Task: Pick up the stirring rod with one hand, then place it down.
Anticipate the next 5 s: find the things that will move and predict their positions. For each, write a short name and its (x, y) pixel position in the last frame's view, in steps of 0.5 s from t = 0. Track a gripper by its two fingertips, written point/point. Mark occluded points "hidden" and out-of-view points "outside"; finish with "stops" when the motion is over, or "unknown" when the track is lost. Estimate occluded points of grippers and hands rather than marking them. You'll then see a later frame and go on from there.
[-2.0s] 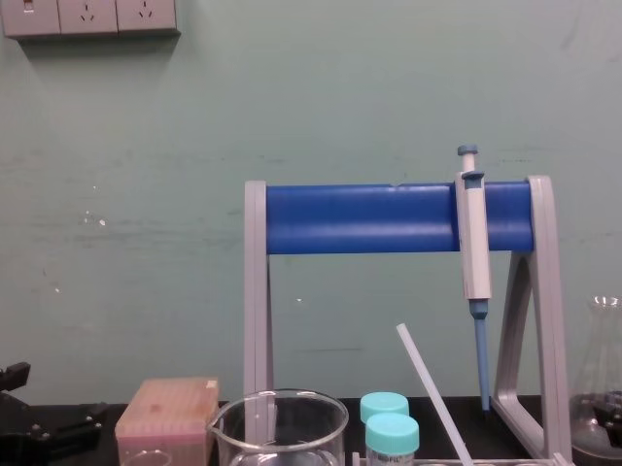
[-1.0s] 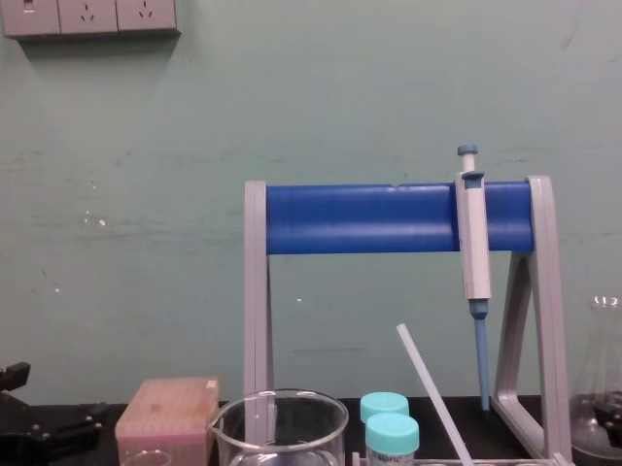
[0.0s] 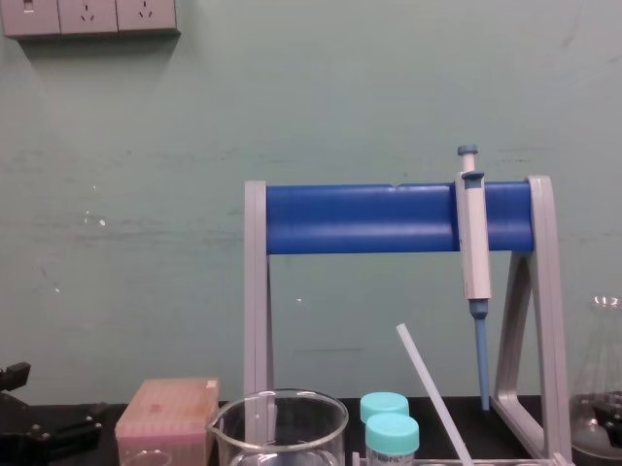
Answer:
white stirring rod: (466, 460) (466, 460) (466, 460) (466, 460) (466, 460) (466, 460) (466, 460) (467, 456) (467, 434) (471, 384) (490, 237)
right gripper: (599, 414)/(620, 406) (584, 347)/(620, 338) (519, 356)/(563, 344) (453, 365)/(503, 349) (388, 375)/(444, 355) (393, 374)/(437, 358) (397, 373)/(430, 360) (404, 367)/(427, 358) (417, 342)/(436, 335) (435, 290)/(449, 286) (475, 143)/(482, 142)

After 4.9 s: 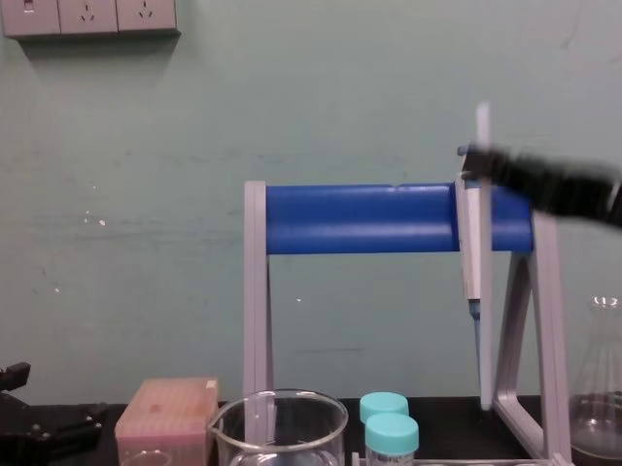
white stirring rod: (485, 256) (510, 160) (509, 169) (509, 177) (511, 185) (513, 194) (515, 203) (515, 203) (514, 209) (522, 286) (510, 333)
right gripper: (467, 163)/(474, 161) (504, 60)/(511, 64) (502, 69)/(510, 72) (500, 77)/(508, 80) (501, 84)/(509, 87) (504, 91)/(511, 94) (505, 99)/(513, 102) (505, 99)/(512, 102) (504, 105)/(511, 107) (507, 184)/(515, 184) (496, 229)/(506, 229)

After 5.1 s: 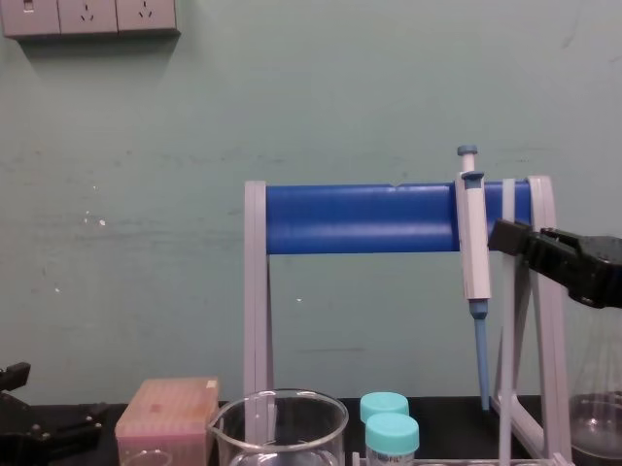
white stirring rod: (506, 340) (490, 364) (482, 404) (478, 437) (476, 446) (472, 452) (466, 457) (460, 462) stops
right gripper: (494, 235)/(503, 235) (475, 262)/(485, 261) (462, 303)/(473, 302) (454, 336)/(466, 333) (450, 346)/(466, 340) (457, 339)/(482, 329) (470, 319)/(508, 306) (483, 299)/(535, 283) (554, 356)/(619, 347) (563, 370)/(620, 362) (561, 367)/(620, 359)

